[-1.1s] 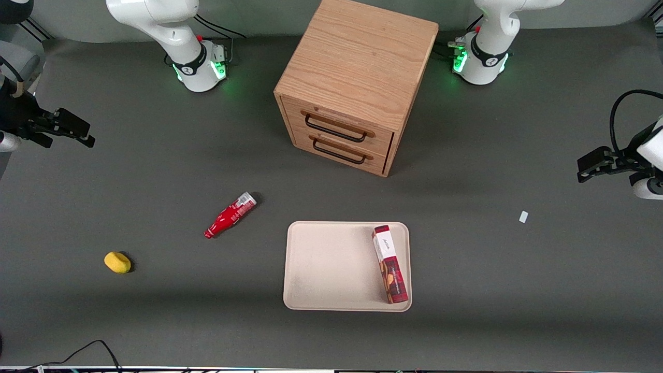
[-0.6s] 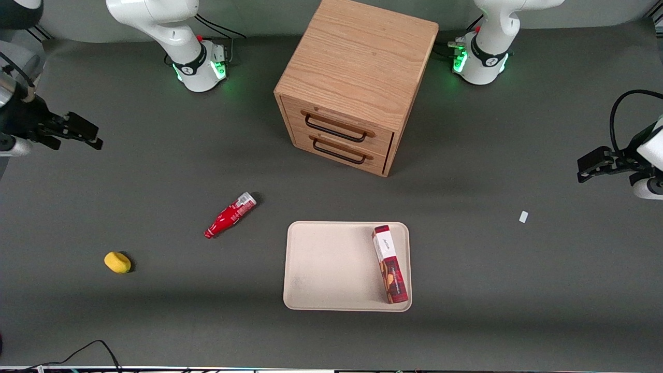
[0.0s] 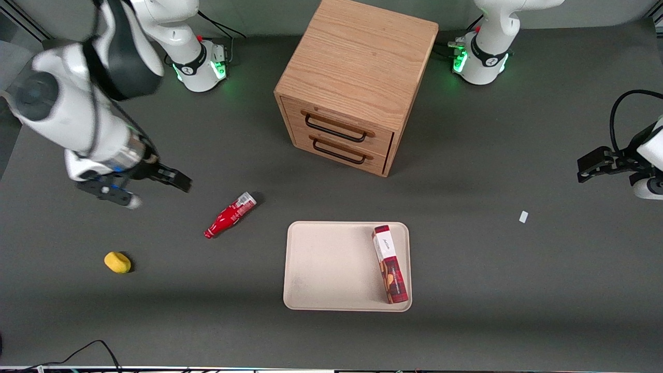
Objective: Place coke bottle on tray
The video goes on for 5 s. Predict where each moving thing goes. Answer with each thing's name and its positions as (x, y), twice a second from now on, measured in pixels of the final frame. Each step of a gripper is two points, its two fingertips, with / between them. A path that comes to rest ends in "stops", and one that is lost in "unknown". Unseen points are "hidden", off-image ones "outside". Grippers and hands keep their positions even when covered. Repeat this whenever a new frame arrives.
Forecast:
red coke bottle: (231, 216) (231, 216) (231, 216) (228, 219) (222, 227) (215, 245) (257, 263) (284, 267) (300, 266) (305, 265) (307, 264)
gripper: (158, 178)/(188, 189) (217, 190)/(236, 208) (226, 200)/(243, 219) (231, 205)/(242, 217) (224, 216)/(235, 227) (213, 235)/(230, 242) (253, 254)/(272, 252) (293, 264)/(310, 260) (297, 259)/(312, 257) (292, 260)/(315, 258) (255, 265)/(285, 265)

